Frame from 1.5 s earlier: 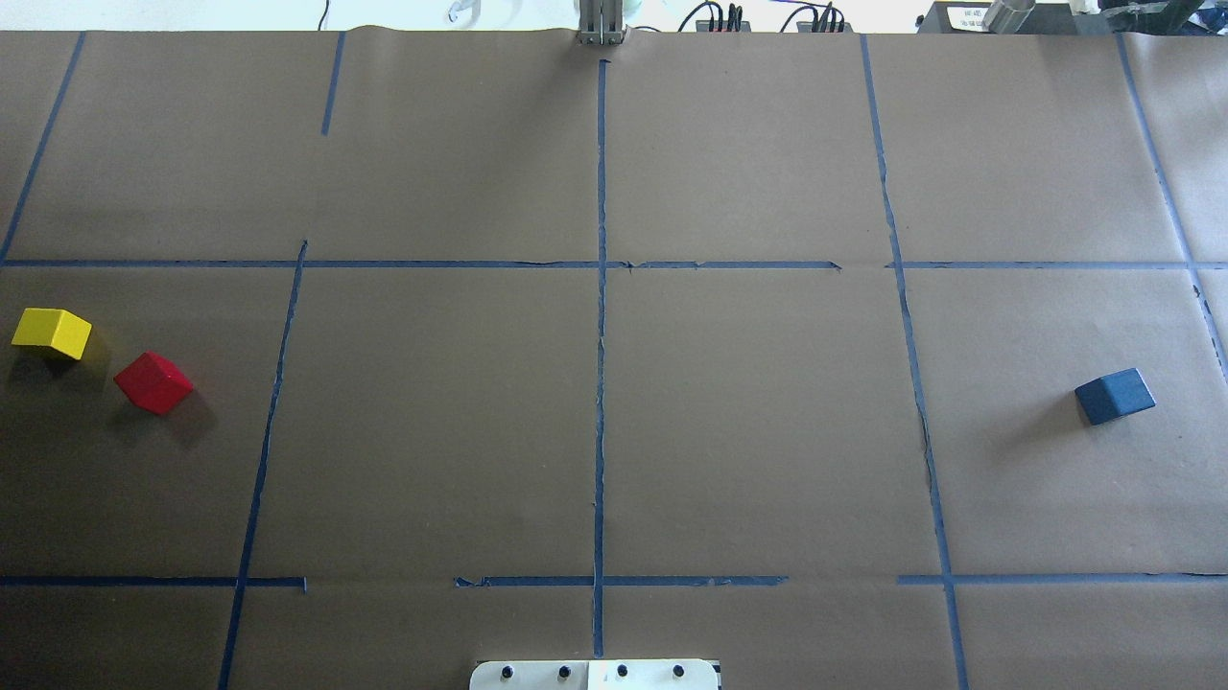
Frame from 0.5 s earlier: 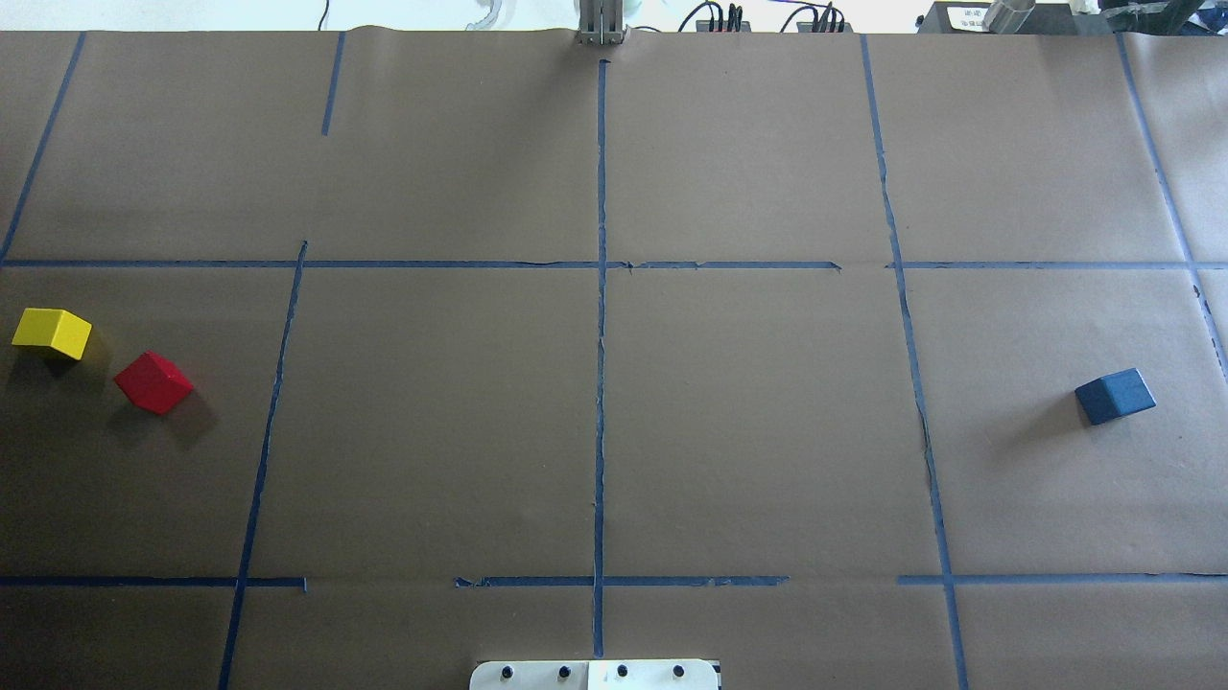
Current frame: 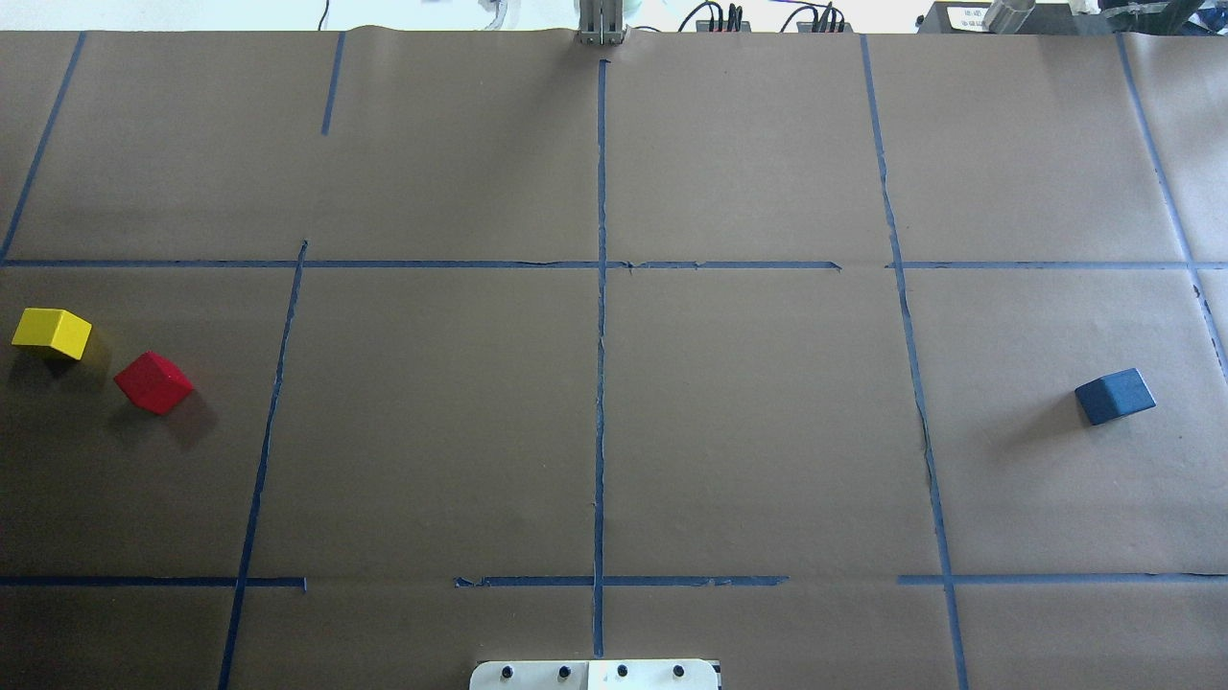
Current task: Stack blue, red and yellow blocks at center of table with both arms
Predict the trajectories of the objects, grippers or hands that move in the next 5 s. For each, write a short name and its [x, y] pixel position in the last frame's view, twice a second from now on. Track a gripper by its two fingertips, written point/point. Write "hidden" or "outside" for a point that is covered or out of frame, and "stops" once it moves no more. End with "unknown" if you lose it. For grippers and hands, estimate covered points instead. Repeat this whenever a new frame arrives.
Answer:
blue block: [1115, 397] [1115, 397] [1115, 397] [1115, 397] [1115, 397] [1113, 399] [927, 356] [709, 363] [605, 371] [600, 382] [597, 387]
robot's right gripper: outside outside [1142, 393]/[1201, 367] [1104, 399]/[1161, 373] [1095, 409]/[1150, 384] [1070, 389]/[1102, 373] [902, 354]/[939, 346] [654, 362]/[696, 368] [583, 363]/[624, 371] [580, 377]/[621, 382] [569, 380]/[630, 382]

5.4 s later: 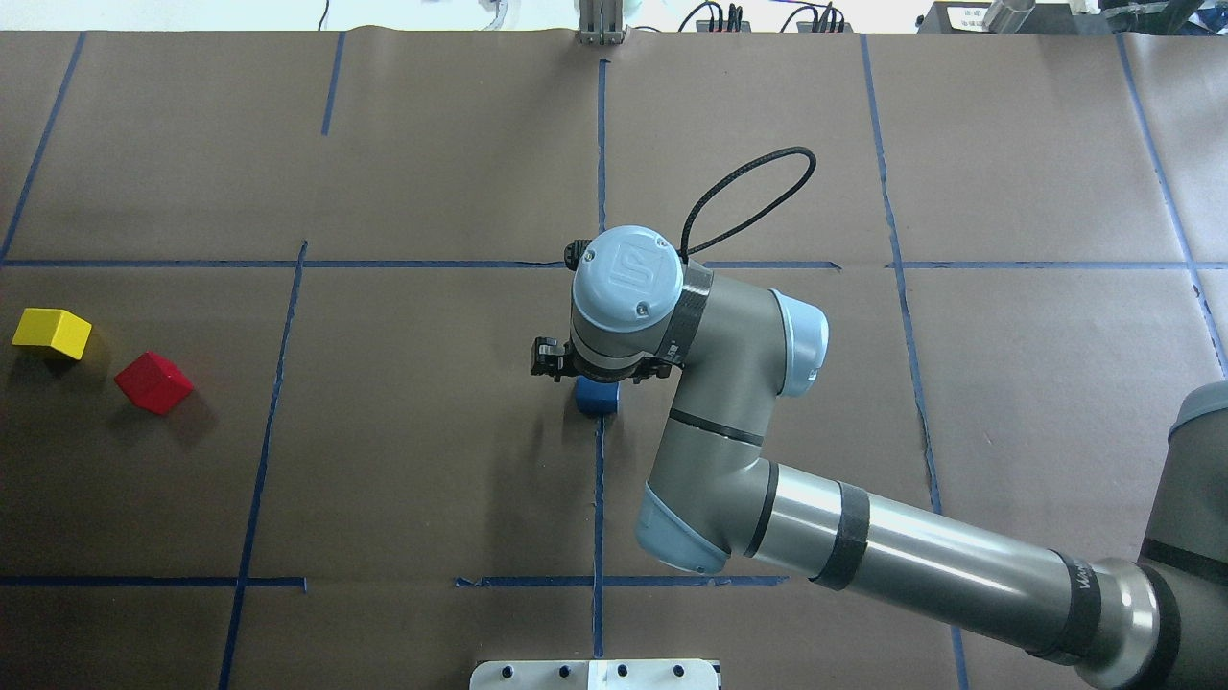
red block: [153, 383] [153, 383] [153, 383] [153, 383] [155, 383] [165, 381] [232, 346] [395, 328] [541, 377] [581, 371] [593, 370]
robot's left gripper: outside outside [53, 335]/[106, 372] [124, 347]/[162, 395] [128, 359]/[164, 408] [141, 367]/[170, 405] [220, 333]/[249, 352] [380, 320]/[418, 329] [520, 368]/[565, 373] [572, 372]/[617, 375] [572, 366]/[616, 369]
robot's right gripper: [566, 361]/[640, 363] [668, 325]/[747, 332] [713, 329]/[794, 335] [716, 331]/[796, 336] [717, 332]/[797, 338] [715, 334]/[795, 340] [736, 322]/[816, 329] [875, 297]/[955, 298] [1064, 300]/[1141, 289] [1118, 312]/[1194, 300] [1119, 313]/[1194, 300]

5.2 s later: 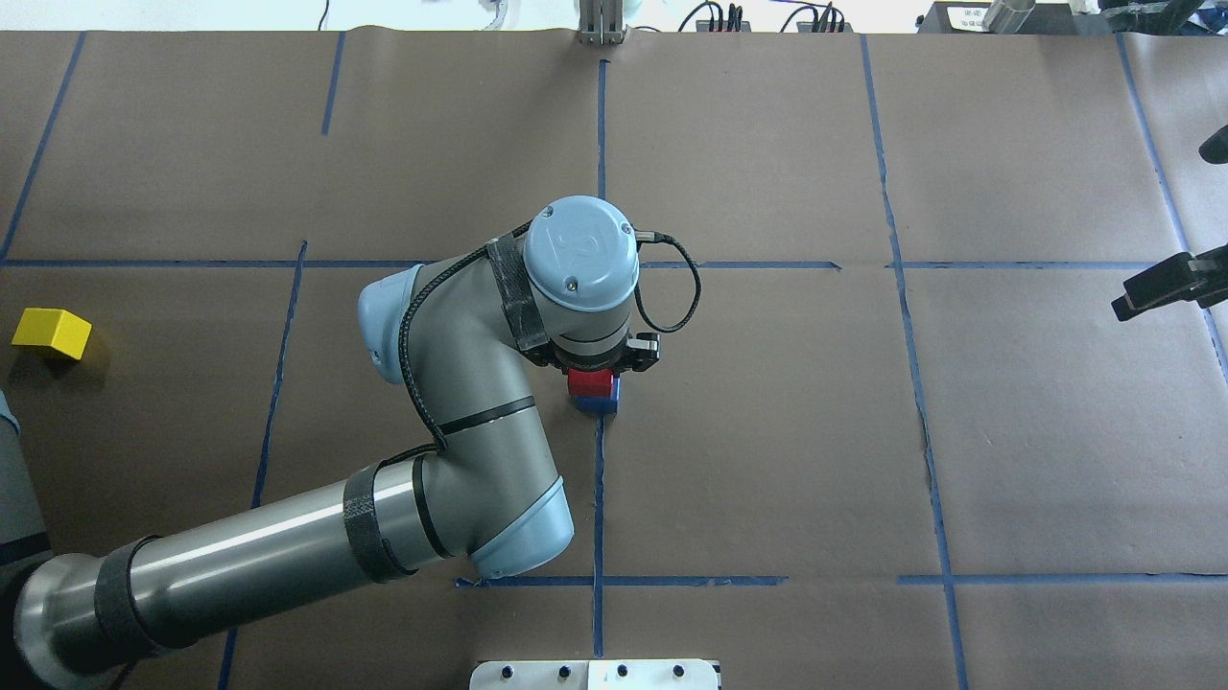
robot's left gripper: [570, 369]/[614, 372] [576, 371]/[620, 374] [578, 374]/[627, 377] [562, 362]/[639, 368] [418, 308]/[499, 325] [148, 261]/[224, 288] [6, 260]/[76, 274] outside/[61, 284] outside/[63, 313] [18, 334]/[85, 336] [51, 331]/[97, 334]

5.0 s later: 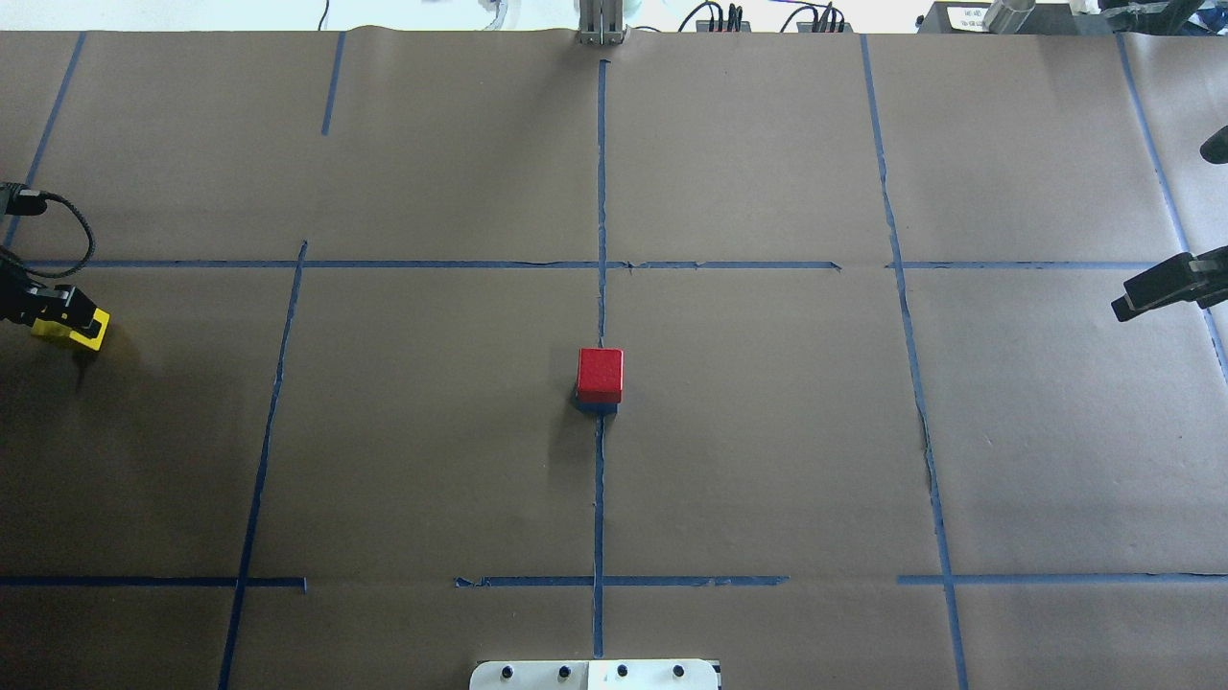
yellow block: [71, 326] [198, 301] [383, 313] [564, 352] [587, 355] [596, 360] stops
robot's left gripper: [55, 328]/[99, 332] [162, 281]/[202, 285] [413, 337]/[460, 340] [545, 359]/[593, 361] [566, 362]/[613, 362] [575, 369]/[623, 368] [579, 373]/[626, 373] [581, 368]/[628, 368] [579, 366]/[626, 366] [565, 363]/[645, 362] [517, 331]/[604, 329]

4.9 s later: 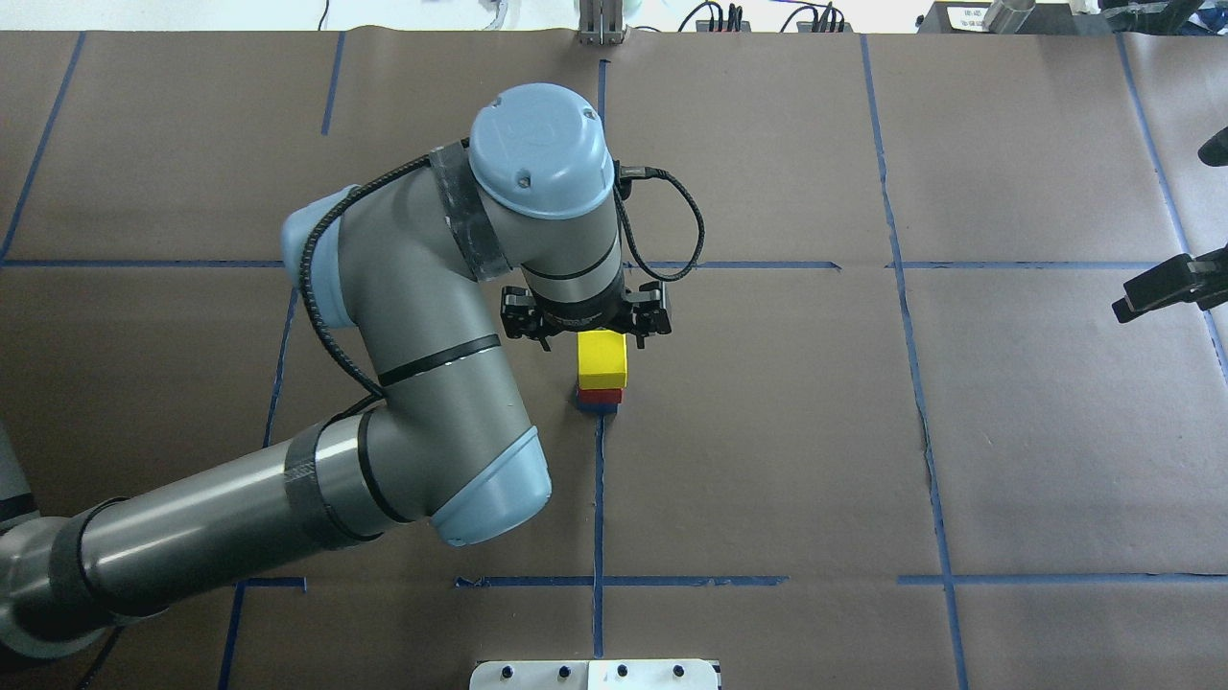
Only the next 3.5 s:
robot's left gripper: [546, 342]/[631, 340] [362, 316]/[450, 322] [48, 290]/[131, 317] outside outside outside outside outside
robot's right gripper: [1119, 315]/[1194, 303] [1131, 312]/[1204, 295] [1187, 296]/outside outside outside outside stops

